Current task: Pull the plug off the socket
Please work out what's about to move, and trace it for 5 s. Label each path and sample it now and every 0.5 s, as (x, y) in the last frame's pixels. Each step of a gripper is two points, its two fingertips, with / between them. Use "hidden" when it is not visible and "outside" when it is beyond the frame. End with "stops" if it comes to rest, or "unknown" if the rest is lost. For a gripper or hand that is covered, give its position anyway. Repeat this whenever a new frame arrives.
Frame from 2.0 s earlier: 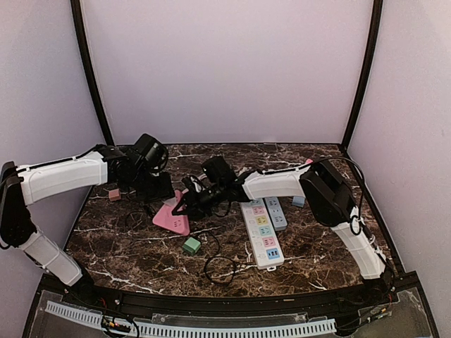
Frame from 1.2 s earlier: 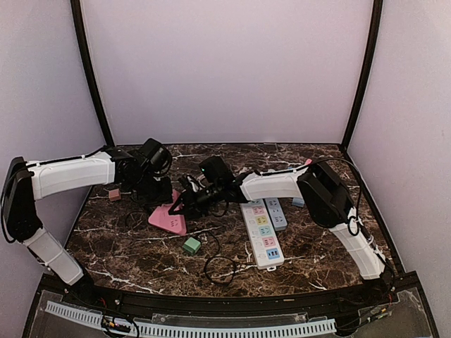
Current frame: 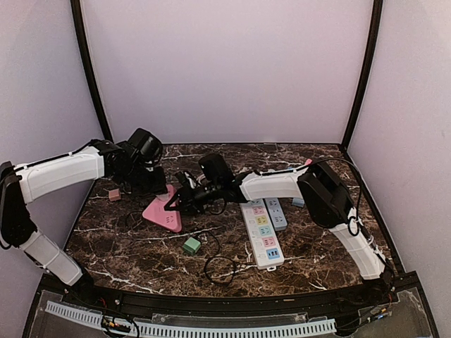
pink triangular socket: (163, 211) (161, 206) (161, 208) (162, 209) (166, 209) (169, 209) (167, 213) (169, 215) (173, 215) (177, 213) (176, 213)
white charger plug: (161, 194) (159, 189) (159, 192) (159, 193) (160, 195) (148, 193) (136, 188) stops
robot's left gripper: (159, 193)/(166, 191) (156, 188)/(164, 186) (156, 190)/(164, 188) (159, 194)/(167, 192) (157, 194)/(165, 192) (149, 195)/(157, 193) (131, 186)/(138, 183) stops
robot's right gripper: (168, 209)/(172, 212) (165, 204)/(169, 207) (165, 205)/(169, 208) (167, 210)/(172, 213) (168, 210)/(172, 213) (173, 207)/(178, 211) (168, 212)/(172, 216) (168, 217)/(173, 221) (171, 214)/(178, 220) (178, 203)/(188, 210) (174, 201)/(185, 207)

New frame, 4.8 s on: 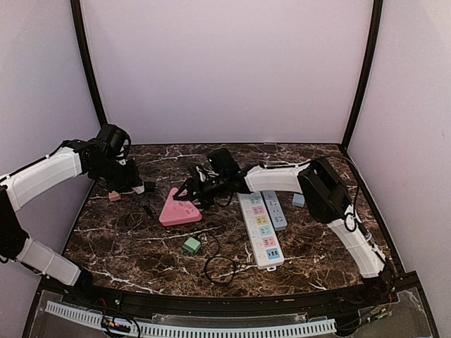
pink triangular socket: (179, 209) (171, 219) (170, 221) stops
white charger plug: (137, 188) (137, 188) (129, 198) (122, 206) (125, 206) (127, 207) (126, 210) stops
robot's left gripper: (134, 186)/(141, 183) (133, 186)/(140, 183) (131, 192)/(138, 189) (119, 205)/(124, 200) (126, 205)/(129, 199) (121, 215)/(130, 200) (104, 219)/(115, 201) (109, 198)/(124, 178) (134, 174)/(155, 163) (114, 164)/(137, 157) (93, 172)/(115, 163)
robot's right gripper: (176, 198)/(186, 206) (167, 214)/(180, 218) (170, 216)/(186, 213) (172, 194)/(193, 188) (195, 183)/(216, 178) (196, 182)/(217, 178) (196, 183)/(218, 179) (205, 179)/(226, 176) (263, 154)/(286, 156) (318, 156)/(343, 160) (339, 164)/(363, 168)

